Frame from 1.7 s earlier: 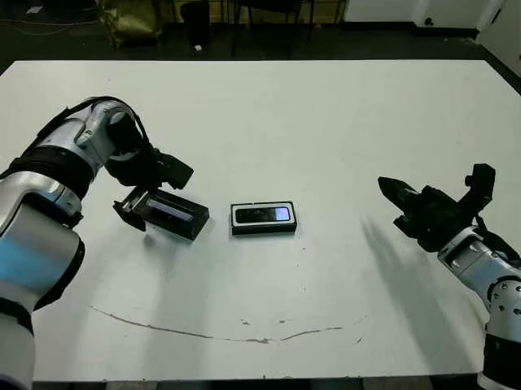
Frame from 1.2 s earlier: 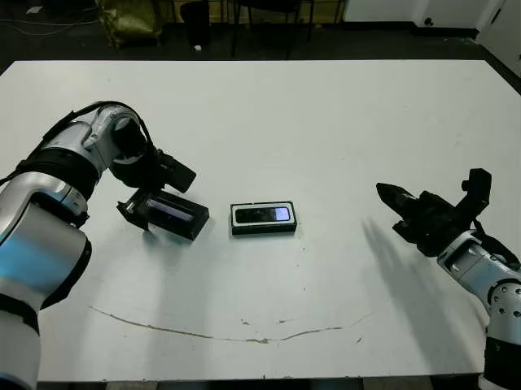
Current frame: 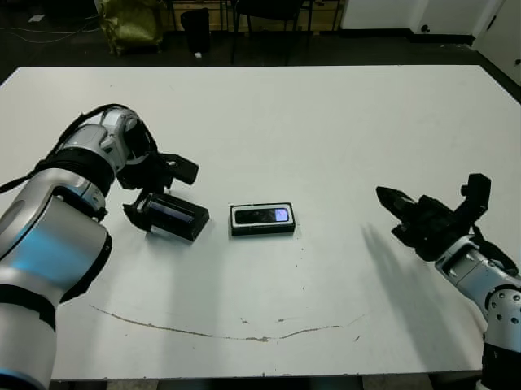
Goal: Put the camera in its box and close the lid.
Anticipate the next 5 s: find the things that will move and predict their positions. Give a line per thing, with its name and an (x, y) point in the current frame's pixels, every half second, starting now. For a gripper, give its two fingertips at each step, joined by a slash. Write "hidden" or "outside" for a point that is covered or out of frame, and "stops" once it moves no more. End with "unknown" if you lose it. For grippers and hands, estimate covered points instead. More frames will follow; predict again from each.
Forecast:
black box lid: (172, 214) (178, 215) (191, 210) (192, 195) (185, 172) (192, 179) (209, 186) (220, 193) (228, 199) (233, 207) (241, 202)
left gripper: (150, 232)/(168, 196) (157, 229)/(170, 199) (170, 229)/(177, 199) (176, 220)/(177, 189) (177, 206)/(171, 173) (184, 214)/(178, 181) (196, 219)/(190, 187) (203, 223)/(198, 192) (208, 227)/(204, 196) (212, 236)/(208, 204) (220, 232)/(217, 200)
right gripper: (377, 187)/(380, 198) (373, 191)/(377, 202) (367, 193)/(370, 204) (358, 194)/(361, 204) (348, 193)/(351, 204) (347, 192)/(343, 197) (360, 183)/(353, 185) (363, 184)/(357, 186) (364, 189)/(357, 191) stops

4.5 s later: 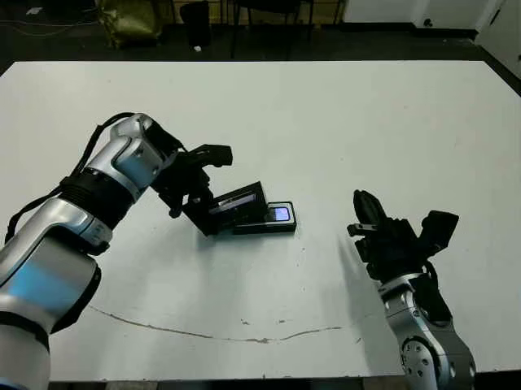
black box lid: (233, 207) (241, 202) (246, 206) (252, 207) (258, 209) (260, 209) (264, 211) stops
left gripper: (212, 236)/(208, 204) (220, 232)/(217, 200) (225, 234)/(222, 203) (230, 235)/(228, 204) (235, 236)/(233, 205) (237, 235)/(236, 204) (241, 237)/(240, 204) (244, 237)/(243, 205) (251, 238)/(252, 201) (262, 246)/(268, 195) (270, 254)/(279, 193)
right gripper: (363, 190)/(356, 192) (365, 191)/(357, 192) (368, 192)/(361, 193) (368, 193)/(361, 193) (368, 194)/(361, 195) (371, 197)/(364, 197) (374, 198)/(368, 198) (379, 200)/(373, 200) stops

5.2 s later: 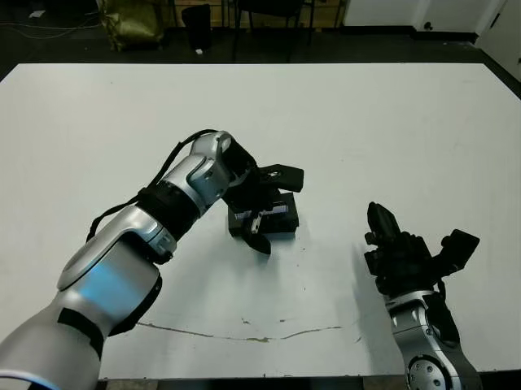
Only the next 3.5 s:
left gripper: (270, 254)/(280, 193) (292, 238)/(295, 184) (309, 241)/(309, 191) (317, 239)/(309, 190) (324, 225)/(304, 182) (318, 209)/(292, 177) (295, 200)/(266, 170) (246, 145)/(201, 121)

